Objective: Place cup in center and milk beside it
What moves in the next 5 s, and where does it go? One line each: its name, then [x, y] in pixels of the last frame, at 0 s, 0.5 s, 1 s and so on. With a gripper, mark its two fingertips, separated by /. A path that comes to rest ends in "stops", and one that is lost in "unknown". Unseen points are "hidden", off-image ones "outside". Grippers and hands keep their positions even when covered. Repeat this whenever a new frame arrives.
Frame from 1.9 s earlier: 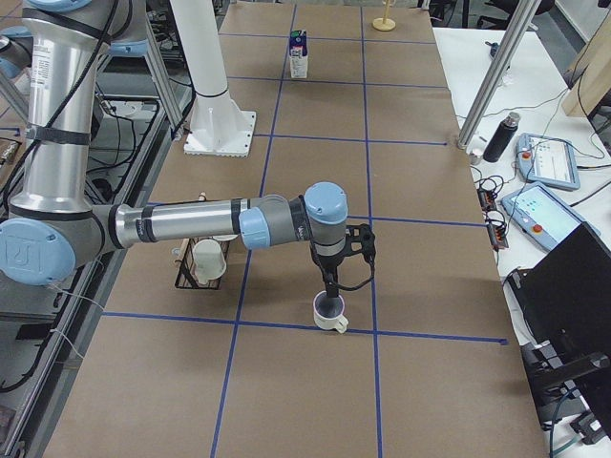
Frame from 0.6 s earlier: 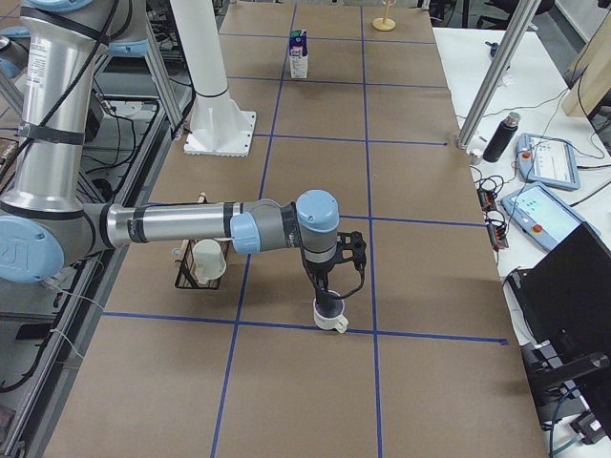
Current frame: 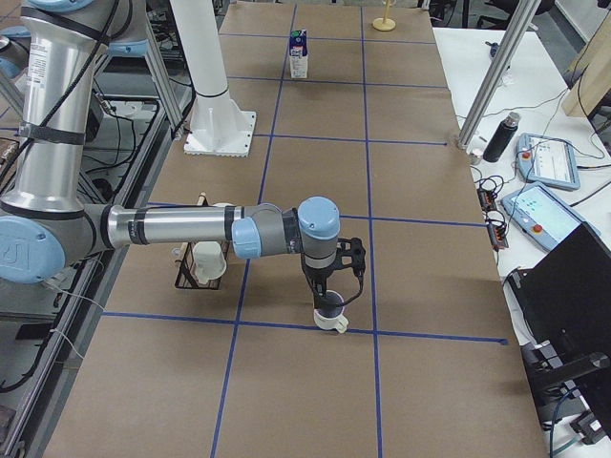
white mug with dark interior: [329, 312] [329, 312] [329, 312] [329, 312] [329, 312] [329, 312] [346, 239] [347, 147] [347, 136] [347, 126] [346, 128]
robot's right gripper: [317, 271]/[319, 303] [323, 293]/[323, 325] [332, 298]/[329, 329] [328, 302]/[324, 332] [325, 307]/[322, 333] [328, 303]/[327, 306] [346, 225]/[346, 226] [342, 147]/[342, 148] [344, 122]/[344, 122] [343, 126]/[342, 127] [341, 125]/[339, 129]

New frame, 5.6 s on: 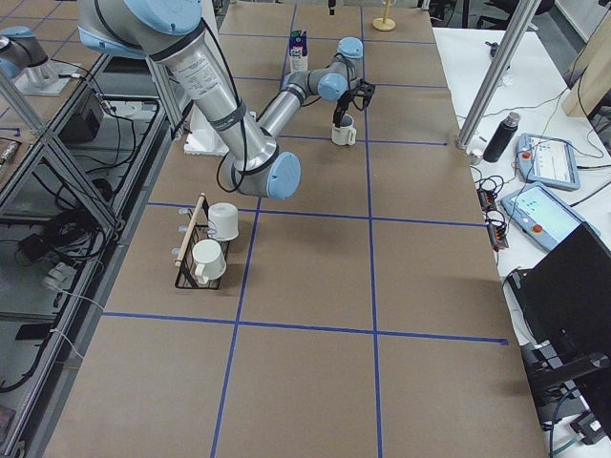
blue and white milk carton: [298, 54] [298, 54] [298, 54] [298, 54] [298, 54] [311, 61] [325, 69] [339, 77] [360, 91] [374, 102] [375, 106]
robot's left gripper: [327, 10]/[328, 16] [310, 23]/[312, 31] [301, 29]/[302, 38] [298, 32]/[299, 42] [298, 37]/[299, 47] [299, 40]/[299, 49] [305, 46]/[306, 52] [338, 58]/[340, 64] [364, 72]/[366, 79] [373, 86]/[375, 93] [375, 86]/[376, 94]
robot's right gripper: [345, 111]/[338, 128] [345, 121]/[337, 139] [344, 124]/[336, 141] [343, 126]/[336, 143] [343, 128]/[335, 145] [343, 128]/[335, 145] [347, 139]/[339, 157] [340, 188]/[335, 211] [331, 214]/[329, 239] [329, 221]/[327, 247] [330, 220]/[329, 246]

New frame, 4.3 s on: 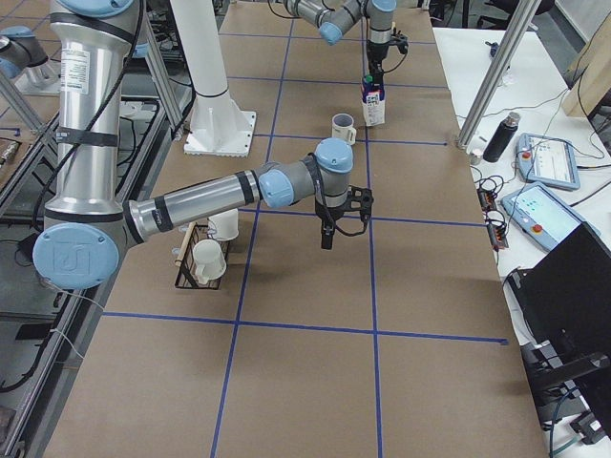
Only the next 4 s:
robot's left gripper: [371, 82]/[374, 89] [374, 89]/[375, 96] [375, 63]/[376, 76] [351, 19]/[348, 30] [342, 4]/[337, 14] [340, 11]/[338, 20] [338, 11]/[337, 20] [339, 10]/[336, 19] [337, 6]/[331, 15]
robot's right gripper: [329, 220]/[327, 246] [330, 220]/[328, 247] [331, 219]/[330, 245] [336, 228]/[334, 254] [339, 240]/[340, 270] [335, 233]/[336, 264] [334, 232]/[335, 262] [332, 229]/[335, 257] [331, 229]/[334, 257]

